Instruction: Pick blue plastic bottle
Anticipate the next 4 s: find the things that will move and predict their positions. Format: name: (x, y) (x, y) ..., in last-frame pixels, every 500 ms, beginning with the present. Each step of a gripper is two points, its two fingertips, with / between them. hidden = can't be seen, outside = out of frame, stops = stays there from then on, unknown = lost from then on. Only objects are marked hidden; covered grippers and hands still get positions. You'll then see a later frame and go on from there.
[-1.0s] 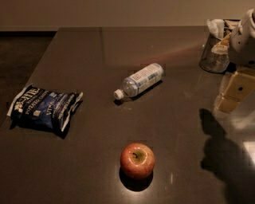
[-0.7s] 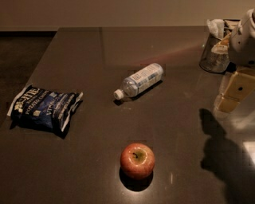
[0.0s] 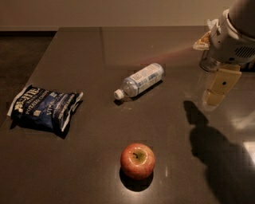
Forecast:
clear plastic bottle with blue label: (141, 81) (141, 81) (141, 81) (141, 81) (141, 81) (141, 81) (142, 80) (144, 75) (147, 63)
robot gripper: (194, 47)/(208, 109) (172, 48)/(194, 102) (149, 49)/(180, 96) (133, 53)/(168, 92) (130, 62)/(162, 93) (127, 70)/(155, 94) (129, 74)/(150, 91) (133, 70)/(148, 84) (135, 56)/(153, 72)

